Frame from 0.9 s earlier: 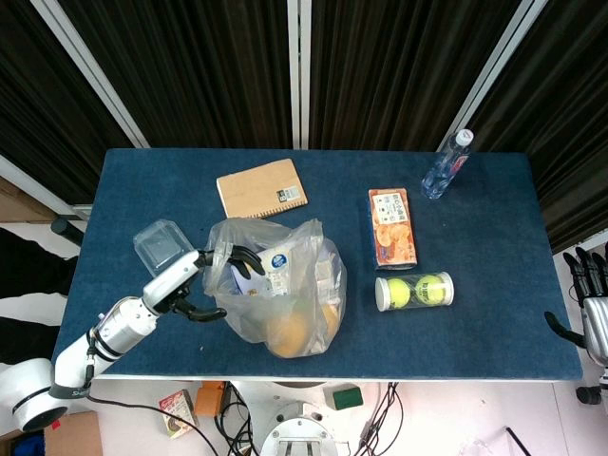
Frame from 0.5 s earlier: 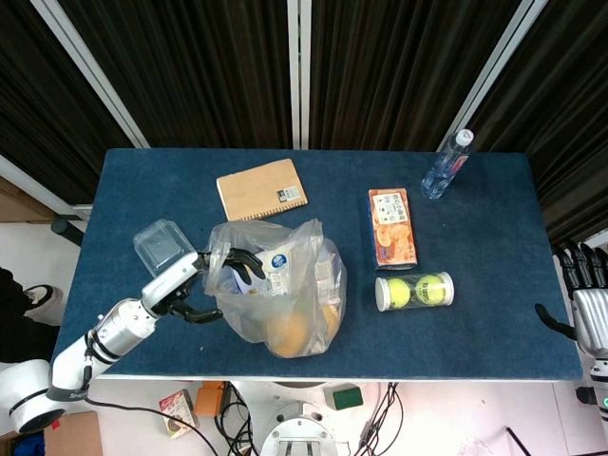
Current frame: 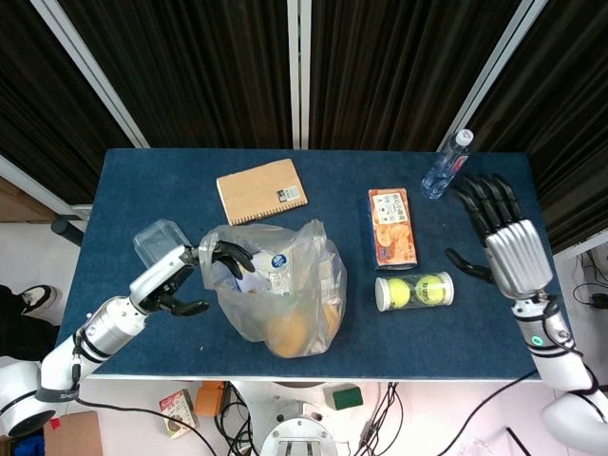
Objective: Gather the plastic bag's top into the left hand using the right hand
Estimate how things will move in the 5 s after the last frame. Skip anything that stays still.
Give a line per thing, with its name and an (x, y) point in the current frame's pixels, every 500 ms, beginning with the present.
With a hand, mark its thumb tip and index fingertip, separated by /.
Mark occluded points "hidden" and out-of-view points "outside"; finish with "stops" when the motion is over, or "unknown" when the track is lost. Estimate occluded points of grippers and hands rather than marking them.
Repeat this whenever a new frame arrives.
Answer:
translucent plastic bag with groceries: (276, 288) (275, 286) (276, 285) (276, 284) (276, 283) (279, 283) (281, 281) (277, 275) (267, 285) (257, 278) (266, 253)
left robot hand: (208, 305)/(240, 277) (203, 294)/(233, 268) (215, 289)/(242, 271) (234, 279)/(257, 266) (247, 275)/(269, 261) (267, 265)/(302, 247) (276, 258)/(304, 255) (284, 275)/(311, 283) (237, 237)/(276, 272) (235, 206)/(277, 262) (235, 167)/(287, 227)
right robot hand: (448, 252)/(456, 190) (332, 237)/(320, 162) (281, 229)/(264, 144) (257, 220)/(230, 130) (247, 211)/(219, 122) (237, 203)/(209, 113) (235, 196)/(207, 105) (250, 175)/(235, 78) (295, 173)/(292, 80) (335, 225)/(325, 145) (411, 262)/(421, 186)

